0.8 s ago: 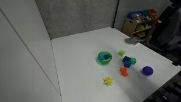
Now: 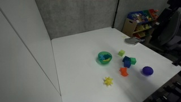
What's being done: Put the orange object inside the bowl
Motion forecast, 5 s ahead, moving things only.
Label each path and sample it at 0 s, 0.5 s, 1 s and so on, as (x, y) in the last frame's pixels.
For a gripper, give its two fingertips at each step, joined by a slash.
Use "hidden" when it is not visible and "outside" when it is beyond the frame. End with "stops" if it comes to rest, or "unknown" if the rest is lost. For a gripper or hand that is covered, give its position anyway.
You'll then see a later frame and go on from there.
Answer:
orange toy: (124, 72) (124, 72) (124, 72) (124, 72) (124, 72) (124, 72) (124, 72) (124, 72) (122, 69) (119, 66) (115, 60)
gripper: (161, 26)/(155, 29) (149, 33)/(144, 36) (140, 42)/(134, 45) (136, 52)/(129, 55) (136, 61)/(128, 63) (132, 64)/(124, 66) (128, 67)/(121, 69) (127, 68)/(119, 70) (124, 69)/(120, 70) (121, 63)/(117, 64) (117, 54)/(113, 54)

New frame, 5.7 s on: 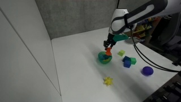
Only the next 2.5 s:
orange toy: (108, 52) (103, 55) (102, 56) stops
gripper: (111, 49)/(106, 50) (112, 45)/(105, 46) (119, 39)/(112, 41) (132, 34)/(125, 36) (146, 29)/(138, 32) (156, 24)/(147, 27)

